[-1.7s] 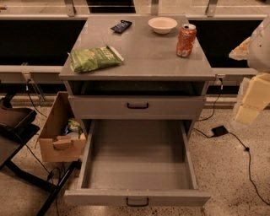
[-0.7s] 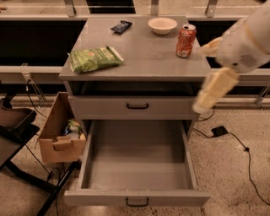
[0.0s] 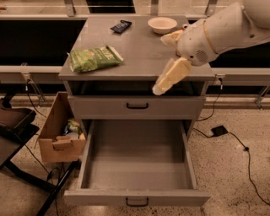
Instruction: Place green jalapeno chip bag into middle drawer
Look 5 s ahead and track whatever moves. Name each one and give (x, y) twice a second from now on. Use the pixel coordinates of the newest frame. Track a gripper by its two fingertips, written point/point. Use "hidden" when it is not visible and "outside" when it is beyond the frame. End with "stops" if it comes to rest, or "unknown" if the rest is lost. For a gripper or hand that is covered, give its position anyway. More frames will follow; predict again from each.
green jalapeno chip bag: (95, 59) (95, 59) (95, 59) (95, 59) (95, 59) (95, 59) (95, 59) (95, 59) (95, 59) (92, 58) (88, 54)
robot gripper with yellow fingers: (156, 92)/(162, 39) (145, 83)/(152, 34) (134, 75)/(142, 30) (125, 68)/(134, 27) (118, 63)/(129, 26) (114, 60)/(127, 28) (108, 61)/(121, 30) (100, 62)/(111, 32) (91, 69)/(102, 41) (87, 64)/(93, 46) (86, 55)/(89, 49)

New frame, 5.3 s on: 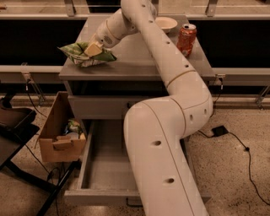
green jalapeno chip bag: (87, 54) (99, 40) (117, 21) (143, 19) (154, 49) (154, 92) (149, 127) (147, 133) (144, 137) (142, 146) (140, 152)
robot gripper with yellow fingers: (86, 55)/(89, 49) (95, 40)/(98, 34) (111, 22)/(113, 16) (135, 20)/(137, 13) (147, 49)/(148, 42) (149, 91)/(150, 84) (146, 127)/(148, 121) (144, 132)/(146, 127) (141, 136)/(143, 131) (138, 145)/(140, 140) (136, 150)/(138, 145)

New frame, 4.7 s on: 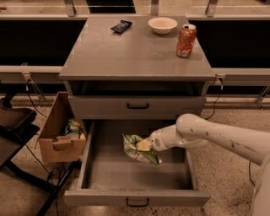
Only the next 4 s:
green jalapeno chip bag: (141, 149) (140, 153) (139, 157) (137, 160) (133, 163) (129, 166) stops
robot gripper with yellow fingers: (137, 148)/(139, 143) (135, 151)/(138, 147) (134, 155)/(136, 150) (133, 159)/(137, 152) (132, 162)/(142, 150) (132, 166)/(147, 148) (145, 176)/(163, 150) (161, 185)/(179, 149) (168, 188)/(186, 140)

